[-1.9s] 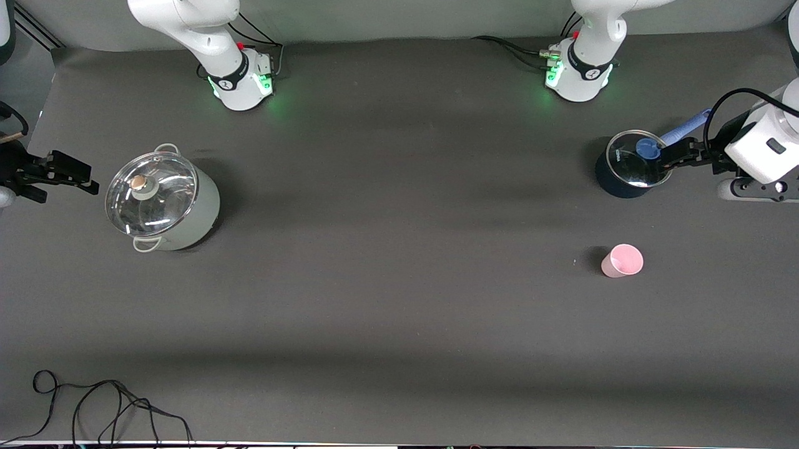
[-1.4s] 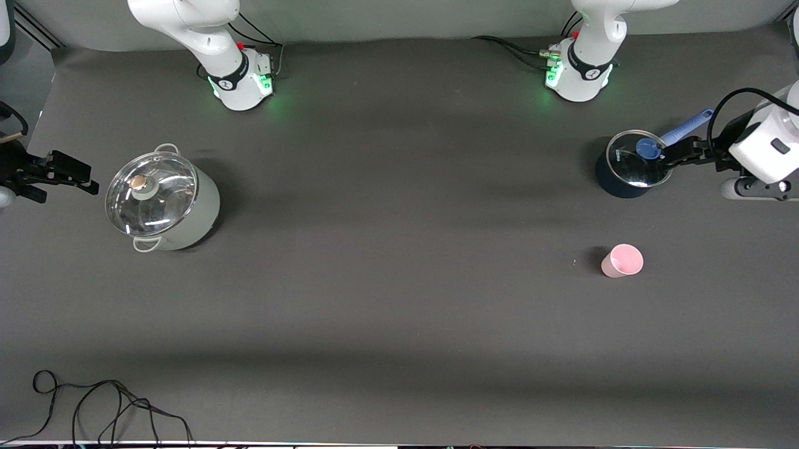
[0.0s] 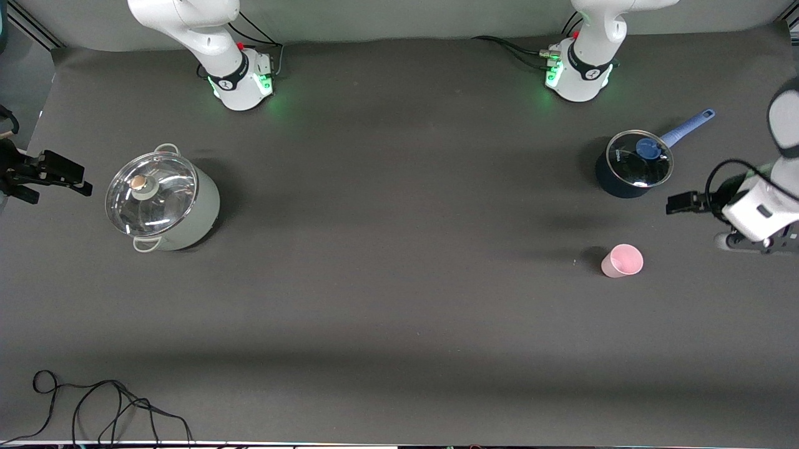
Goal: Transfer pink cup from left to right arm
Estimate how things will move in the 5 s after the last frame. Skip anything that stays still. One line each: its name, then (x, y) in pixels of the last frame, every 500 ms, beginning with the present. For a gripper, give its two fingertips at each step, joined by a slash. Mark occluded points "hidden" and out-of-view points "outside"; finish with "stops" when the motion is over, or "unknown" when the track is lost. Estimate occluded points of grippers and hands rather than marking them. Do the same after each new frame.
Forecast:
robot's left gripper: (669, 210)/(713, 213) (680, 213)/(715, 238) (706, 207)/(720, 246) (683, 225)/(686, 262) (666, 233)/(670, 266) (647, 237)/(653, 270) (636, 242)/(642, 275) (626, 246)/(633, 279) (618, 250)/(625, 283) (607, 255)/(614, 288) (598, 260)/(602, 286)

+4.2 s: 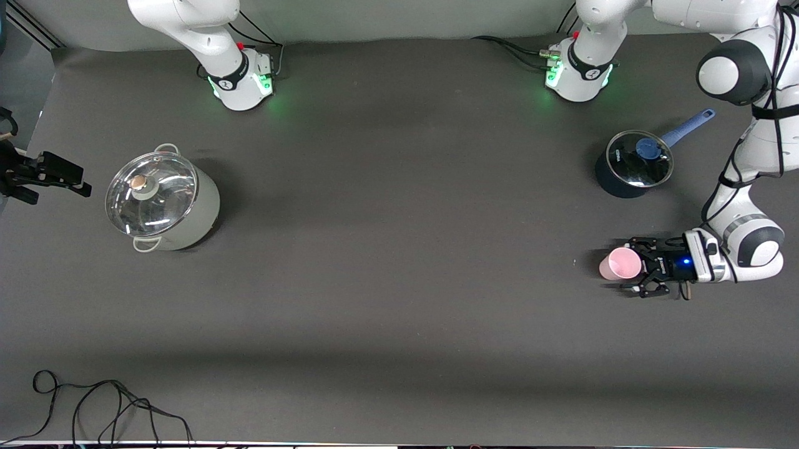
pink cup: (619, 263) (615, 267) (610, 271) (601, 271) (569, 279) (527, 298) (480, 313) (429, 310) (367, 282) (322, 248) (302, 230)
robot's left gripper: (614, 252)/(621, 285) (604, 256)/(611, 289) (592, 261)/(596, 285) (584, 261)/(587, 285) (553, 267)/(554, 291) (507, 289)/(511, 316) (459, 307)/(467, 338) (408, 305)/(421, 337) (346, 278)/(362, 310) (302, 245)/(318, 276) (283, 229)/(300, 258)
robot's right gripper: (39, 199)/(87, 193) (39, 199)/(88, 193) (39, 197)/(87, 195) (48, 186)/(83, 206) (50, 180)/(80, 204) (48, 175)/(79, 200) (55, 176)/(86, 201) (89, 178)/(123, 200) (116, 178)/(151, 201) (144, 168)/(174, 192) (198, 146)/(226, 175)

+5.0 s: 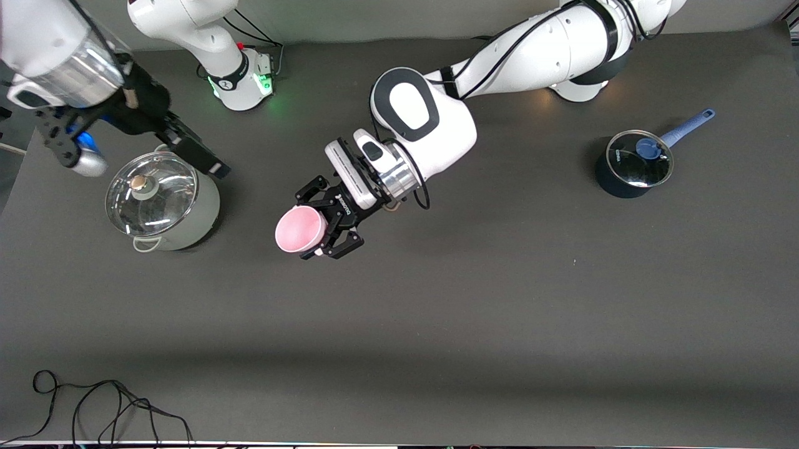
pink cup: (302, 229) (303, 231) (303, 232) (303, 233) (303, 233) (302, 232) (303, 233) (294, 240) (247, 263) (141, 284) (62, 283)
robot's left gripper: (283, 229)/(299, 258) (285, 232)/(302, 262) (285, 232)/(302, 262) (285, 232)/(302, 262) (285, 232)/(302, 262) (284, 231)/(301, 261) (284, 231)/(301, 261) (287, 228)/(310, 269) (309, 243)/(333, 285) (368, 261)/(379, 302) (494, 242)/(484, 282)
robot's right gripper: (197, 145)/(225, 174) (231, 165)/(260, 196) (259, 189)/(289, 221) (269, 203)/(298, 234) (285, 213)/(299, 227) (295, 219)/(297, 221) (294, 219)/(296, 221) (278, 229)/(280, 231) (246, 247)/(248, 249) (119, 282)/(120, 284) (9, 270)/(11, 270)

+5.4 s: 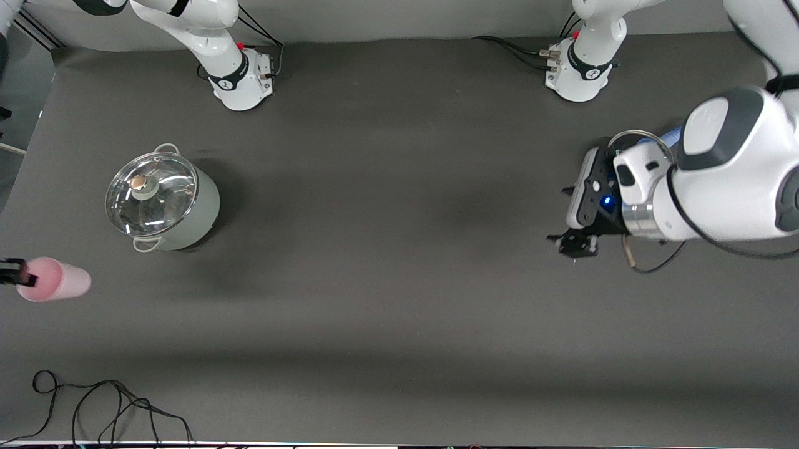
pink cup: (55, 279) (124, 301) (157, 306) stops
robot's left gripper: (566, 192)/(552, 235) (617, 140)/(623, 189) (622, 153)/(664, 186) (608, 178)/(658, 192) (629, 184)/(682, 192) (642, 181)/(695, 188) (644, 184)/(697, 190) (650, 193)/(703, 195) (655, 191)/(706, 192) (669, 191)/(722, 190) (668, 194)/(719, 194)
robot's right gripper: (32, 282)/(35, 282) (105, 307)/(107, 306) (144, 313)/(146, 312) (139, 316)/(154, 311) (122, 317)/(157, 306) (67, 288)/(108, 273) (24, 237)/(71, 228) (45, 214)/(91, 208) (57, 207)/(103, 204) stops

